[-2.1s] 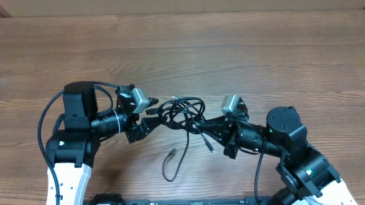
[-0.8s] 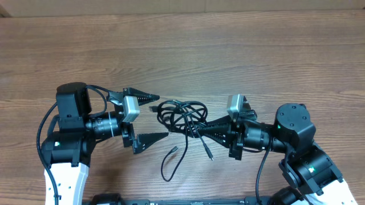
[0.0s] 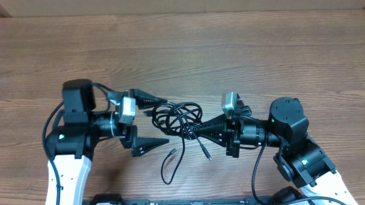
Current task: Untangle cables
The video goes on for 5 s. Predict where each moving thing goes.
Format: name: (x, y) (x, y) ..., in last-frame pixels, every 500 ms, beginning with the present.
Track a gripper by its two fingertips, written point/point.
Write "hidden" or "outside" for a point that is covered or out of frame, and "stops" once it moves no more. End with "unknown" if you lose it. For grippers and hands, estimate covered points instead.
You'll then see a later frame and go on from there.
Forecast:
tangled black cable bundle: (177, 122) (177, 122) (178, 121) (179, 120) (175, 116) (179, 117) (182, 117) (182, 118) (182, 114) (181, 111) (177, 107)
robot's left gripper: (167, 103)/(168, 140) (176, 105)/(174, 135) (175, 110)/(174, 126) (175, 117)/(175, 120) (172, 109)/(173, 113) (179, 111)/(179, 115) (180, 113)/(180, 117) (180, 113)/(180, 117) (180, 107)/(180, 110) (177, 101)/(178, 104) (175, 97)/(177, 100)
robot's right gripper: (195, 129)/(195, 129) (195, 129)/(195, 129) (193, 127)/(193, 126) (193, 126)/(193, 126) (194, 126)/(197, 117) (194, 121)/(198, 111) (196, 112)/(201, 103) (195, 118)/(199, 110) (194, 120)/(198, 112) (195, 119)/(198, 113) (194, 115)/(197, 108)

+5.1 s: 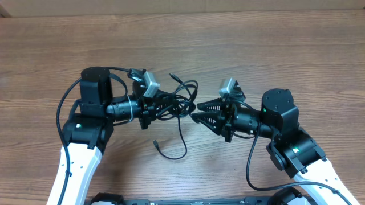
tangled black cable bundle: (176, 106) (186, 114) (186, 114) (186, 112) (185, 110) (184, 108) (184, 109) (185, 110) (184, 110) stops
robot's left gripper: (177, 99)/(179, 102) (188, 109)/(188, 112) (188, 110)/(189, 113) (188, 104)/(189, 107) (186, 99)/(187, 101) (181, 93)/(183, 95) (186, 98)/(187, 101) (187, 105)/(188, 108) (186, 104)/(187, 107) (183, 101)/(184, 104) (183, 100)/(184, 103)
robot's right gripper: (194, 113)/(197, 106) (194, 109)/(200, 99) (196, 103)/(203, 93) (195, 108)/(199, 101) (194, 108)/(197, 103) (195, 106)/(197, 103) (192, 111)/(198, 102) (194, 105)/(200, 96) (194, 104)/(197, 100) (194, 107)/(195, 105) (194, 110)/(194, 110)

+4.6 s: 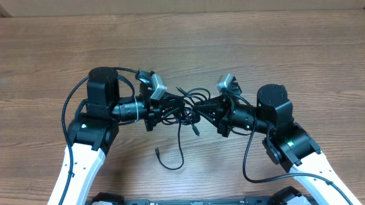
tangled black cable bundle: (182, 111) (182, 112) (178, 102) (176, 98) (181, 107) (183, 112) stops
robot's left gripper: (183, 101)/(184, 103) (183, 99)/(184, 102) (174, 84)/(176, 85) (171, 82)/(173, 83) (183, 98)/(184, 101) (185, 106)/(186, 109) (184, 105)/(185, 108) (176, 89)/(178, 91) (186, 99)/(187, 101) (188, 104)/(188, 107) (188, 106)/(189, 109)
robot's right gripper: (194, 108)/(195, 107) (194, 110)/(194, 110) (193, 117)/(193, 117) (191, 123)/(192, 119) (189, 120)/(194, 105) (192, 108)/(201, 95) (192, 109)/(200, 97) (192, 113)/(199, 101) (189, 115)/(196, 101) (190, 111)/(199, 95) (190, 112)/(195, 101)

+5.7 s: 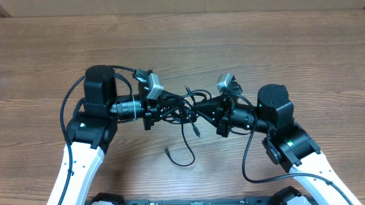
tangled black cable bundle: (182, 111) (180, 106) (179, 101) (180, 99) (180, 102) (181, 111) (182, 114) (186, 116) (190, 118) (193, 110) (192, 109)
robot's left gripper: (182, 100)/(183, 103) (181, 98)/(182, 101) (177, 83)/(179, 84) (178, 84)/(180, 86) (179, 89)/(180, 91) (182, 100)/(183, 102) (184, 104)/(184, 107) (195, 116)/(195, 119) (190, 103)/(195, 117) (170, 91)/(187, 102) (155, 90)/(176, 97)
robot's right gripper: (193, 107)/(193, 107) (193, 107)/(193, 107) (192, 117)/(192, 117) (192, 117)/(198, 105) (194, 106)/(204, 93) (199, 103)/(213, 86) (198, 111)/(211, 88) (201, 108)/(206, 96) (203, 109)/(203, 109) (207, 99)/(207, 99) (205, 102)/(205, 102)

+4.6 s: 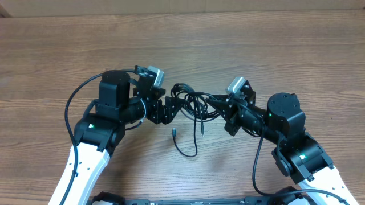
tangled black cable bundle: (194, 107) (192, 109) (188, 113) (184, 115) (181, 116) (178, 117) (181, 118) (220, 147) (194, 131) (194, 141) (194, 151)
robot's left gripper: (165, 92)/(184, 101) (155, 90)/(176, 96) (150, 89)/(172, 95) (144, 89)/(170, 94) (132, 89)/(161, 89) (127, 103)/(156, 100) (122, 107)/(149, 96) (128, 96)/(157, 99) (158, 109)/(177, 134) (174, 115)/(184, 149) (180, 114)/(187, 148)
robot's right gripper: (208, 98)/(208, 98) (204, 104)/(204, 104) (200, 114)/(200, 114) (197, 122)/(197, 122) (197, 124)/(197, 124) (197, 122)/(197, 122) (198, 117)/(198, 117) (198, 115)/(198, 115) (199, 113)/(199, 113) (199, 110)/(199, 110) (201, 106)/(201, 106)

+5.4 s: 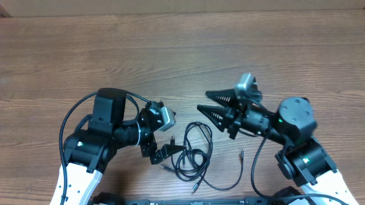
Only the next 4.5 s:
tangled black cable bundle: (194, 159) (194, 159) (194, 159) (194, 159) (194, 159) (193, 159) (188, 154) (188, 130) (189, 104) (187, 101)
robot's left gripper: (175, 115)/(185, 147) (149, 104)/(173, 121) (145, 101)/(171, 113) (145, 100)/(170, 113) (145, 99)/(171, 112) (145, 97)/(171, 110) (145, 98)/(171, 110) (148, 102)/(173, 114) (149, 103)/(174, 116) (148, 106)/(173, 118)
robot's right gripper: (200, 105)/(206, 94) (199, 125)/(219, 123) (199, 143)/(222, 153) (194, 151)/(214, 159) (198, 158)/(213, 164) (197, 159)/(205, 161) (201, 162)/(201, 162) (195, 122)/(195, 122) (190, 89)/(190, 89) (190, 97)/(190, 97)

